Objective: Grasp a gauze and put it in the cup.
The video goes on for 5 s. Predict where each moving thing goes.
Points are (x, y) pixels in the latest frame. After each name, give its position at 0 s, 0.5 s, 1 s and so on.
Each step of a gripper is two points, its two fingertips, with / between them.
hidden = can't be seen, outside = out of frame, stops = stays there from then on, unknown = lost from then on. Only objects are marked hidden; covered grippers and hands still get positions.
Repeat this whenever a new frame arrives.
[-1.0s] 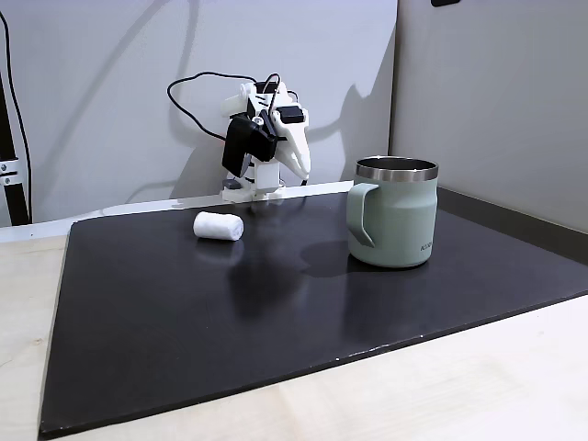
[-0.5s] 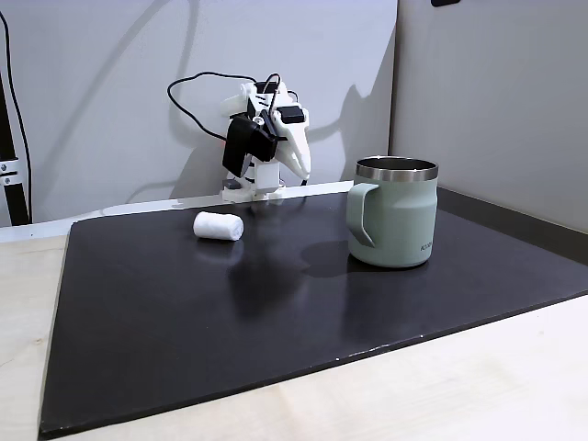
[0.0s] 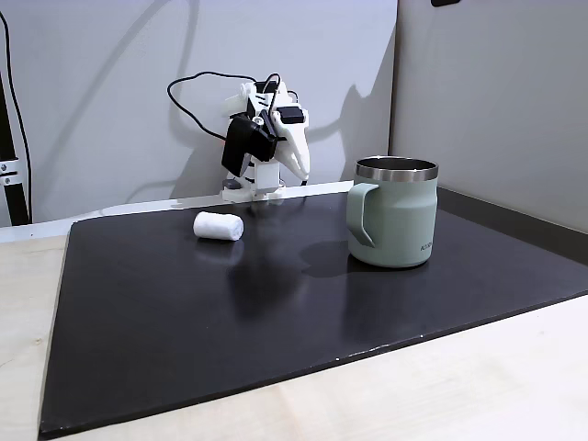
white gauze roll: (218, 226) (218, 226) (218, 226) (218, 226) (218, 226) (218, 226) (218, 226) (220, 221) (222, 193) (227, 136) (287, 121)
white robot gripper: (306, 178)/(303, 179) (278, 144)/(276, 144) (242, 131)/(244, 130) (229, 151)/(238, 149) (206, 169)/(227, 170) (206, 211)/(225, 202) (208, 242)/(226, 229) (214, 236)/(225, 227) (215, 207)/(226, 199) (222, 149)/(231, 144) (286, 135)/(284, 131)

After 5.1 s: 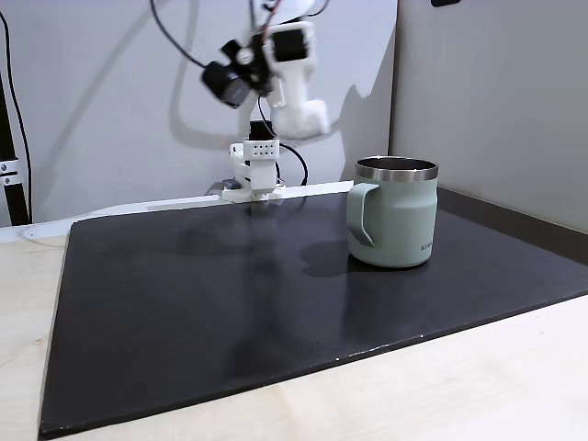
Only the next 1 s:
white gauze roll: (301, 120) (346, 124) (390, 127)
white robot gripper: (301, 135)/(298, 130) (349, 137)/(340, 133) (397, 139)/(382, 135)

